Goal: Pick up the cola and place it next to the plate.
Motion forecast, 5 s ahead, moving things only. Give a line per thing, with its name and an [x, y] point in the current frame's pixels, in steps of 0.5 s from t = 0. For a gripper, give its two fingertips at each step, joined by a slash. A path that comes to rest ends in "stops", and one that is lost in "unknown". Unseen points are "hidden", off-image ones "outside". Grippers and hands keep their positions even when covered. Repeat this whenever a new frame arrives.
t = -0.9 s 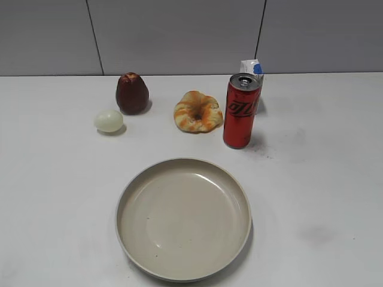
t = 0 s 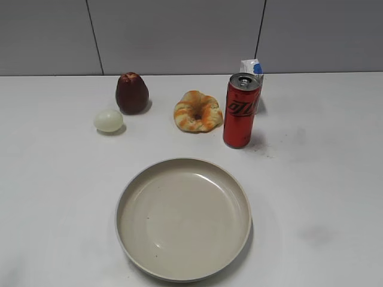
red cola can: [242, 111] [242, 111] [242, 111] [242, 111] [242, 111] [242, 111] [233, 92] [208, 88] [147, 128] [85, 169] [81, 177]
robot's left gripper: outside outside/[20, 58] [148, 20]/[179, 26] [225, 46]/[259, 56] [234, 68]/[266, 78] [232, 85]/[263, 96] [235, 89]/[259, 97] [200, 35]/[225, 46] [91, 53]/[118, 63] [60, 139]/[88, 150] [60, 150]/[89, 159]

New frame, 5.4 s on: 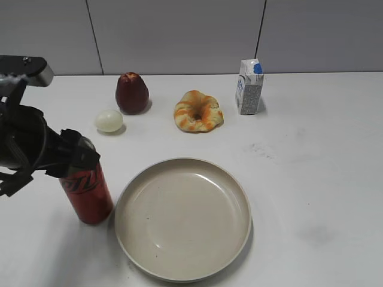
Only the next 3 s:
robot's left gripper: [64, 161]/[93, 170] [63, 160]/[97, 170] [29, 55]/[70, 68] outside outside stops

